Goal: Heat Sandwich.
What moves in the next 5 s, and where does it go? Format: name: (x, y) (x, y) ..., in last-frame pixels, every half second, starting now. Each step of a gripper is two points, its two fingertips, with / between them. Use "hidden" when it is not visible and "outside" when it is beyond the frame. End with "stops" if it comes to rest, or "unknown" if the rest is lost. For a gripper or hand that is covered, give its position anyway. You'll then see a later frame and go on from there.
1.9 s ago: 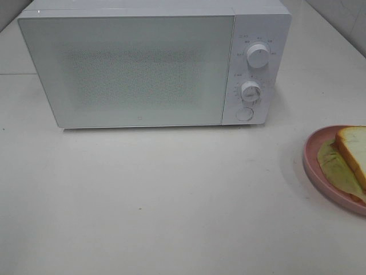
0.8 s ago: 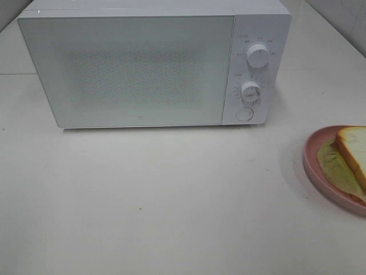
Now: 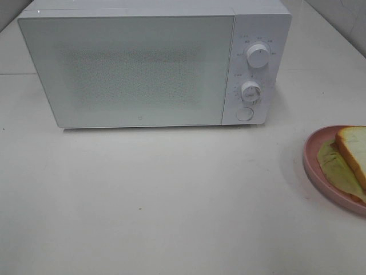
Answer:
black robot gripper: outside outside (353, 57)/(359, 56) (343, 49)/(351, 48) (315, 79)/(324, 79) (288, 102)/(296, 103) (282, 113)/(289, 114) (282, 117)/(288, 115) (283, 118)/(284, 114) (278, 144)/(279, 140) (262, 140)/(262, 136)

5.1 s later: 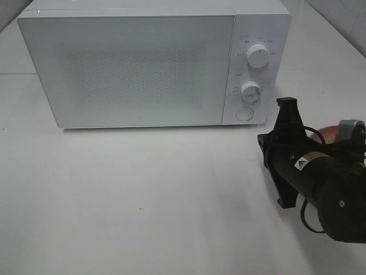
white microwave door: (133, 72) (133, 72) (133, 72) (133, 72) (133, 72) (133, 72) (110, 96) (82, 126) (71, 135) stops
black robot gripper: (259, 139)/(259, 135) (239, 128)/(240, 124) (246, 117)/(247, 113) (245, 116)/(246, 112) (244, 116)/(244, 112) (241, 115)/(242, 111) (240, 115)/(240, 111) (239, 115)/(239, 111) (241, 116)/(242, 112) (247, 123)/(248, 119) (254, 137)/(256, 133)

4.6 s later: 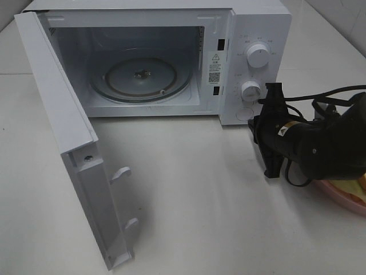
black robot gripper: (249, 124)/(249, 120) (255, 140)/(257, 136) (261, 156)/(265, 151) (273, 162)/(287, 156) (286, 168)/(309, 162) (283, 153)/(336, 136) (304, 158)/(359, 146) (296, 180)/(345, 167) (292, 191)/(336, 178) (295, 192)/(330, 181) (310, 186)/(318, 179)

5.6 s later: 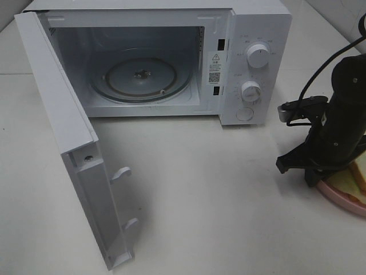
pink plate with sandwich: (361, 170) (364, 167) (365, 160) (365, 155) (362, 154) (351, 157) (327, 164) (293, 169) (253, 163) (233, 147) (222, 131)
black robot gripper: (311, 186)/(319, 178) (321, 184)/(329, 177) (328, 180)/(336, 173) (330, 182)/(338, 175) (329, 187)/(337, 178) (326, 198)/(333, 188) (317, 218)/(321, 205) (300, 226)/(301, 212) (277, 216)/(276, 202) (264, 194)/(263, 181) (258, 173)/(257, 161)

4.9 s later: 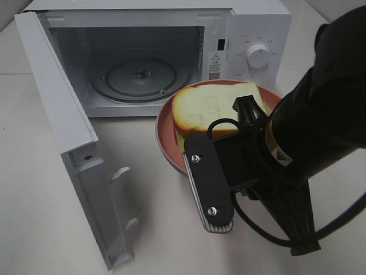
pink plate with sandwich: (223, 132) (216, 129) (209, 127) (192, 120) (174, 113) (158, 105) (146, 96) (133, 87) (131, 81) (132, 72) (133, 71)
black robot gripper: (259, 175)/(257, 162) (258, 166)/(257, 154) (257, 158)/(256, 146) (237, 149)/(236, 138) (217, 140)/(216, 130) (197, 130)/(196, 121) (178, 120)/(178, 111) (159, 110)/(159, 101) (148, 104)/(148, 96) (145, 96)/(145, 87) (145, 94)/(145, 86)

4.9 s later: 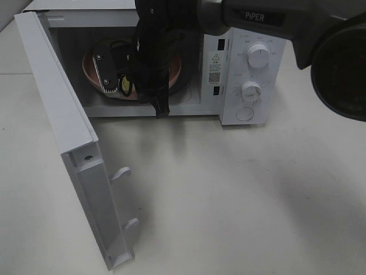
pink plate with sandwich: (132, 70) (139, 75) (142, 77) stops
black robot gripper: (144, 93)/(144, 85) (148, 97)/(148, 89) (150, 101)/(150, 90) (149, 104)/(151, 87) (151, 107)/(154, 82) (156, 110)/(161, 73) (172, 117)/(178, 72) (198, 132)/(208, 76) (241, 145)/(262, 104) (312, 171)/(333, 143) outside

